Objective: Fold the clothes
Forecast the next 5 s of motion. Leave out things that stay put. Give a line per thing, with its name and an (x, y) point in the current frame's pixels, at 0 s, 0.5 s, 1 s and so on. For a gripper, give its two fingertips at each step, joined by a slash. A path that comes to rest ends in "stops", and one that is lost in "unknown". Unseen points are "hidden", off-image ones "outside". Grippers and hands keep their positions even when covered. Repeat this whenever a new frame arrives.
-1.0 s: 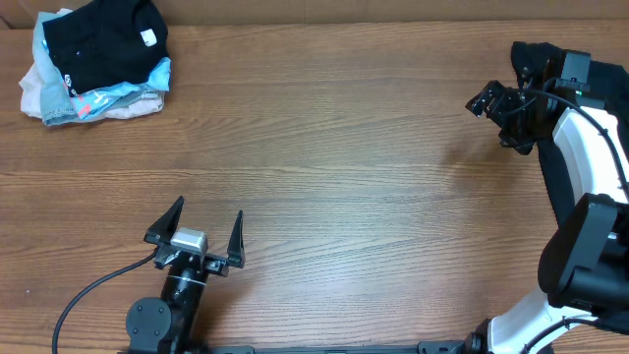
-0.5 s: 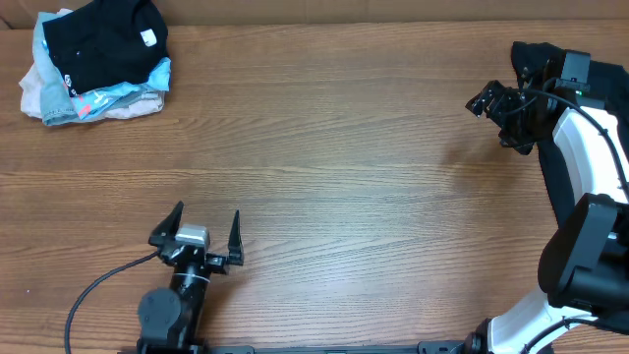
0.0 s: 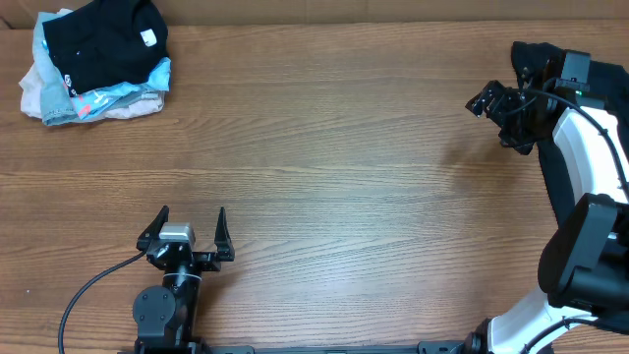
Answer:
robot's right gripper: (468, 106)/(500, 133) (468, 106)/(500, 133) (468, 107)/(500, 133) (461, 116)/(495, 140) (460, 115)/(498, 134) (462, 147)/(503, 157) (463, 177)/(510, 178) (450, 198)/(501, 189) (450, 203)/(503, 193) (450, 201)/(504, 189) (452, 202)/(504, 196)

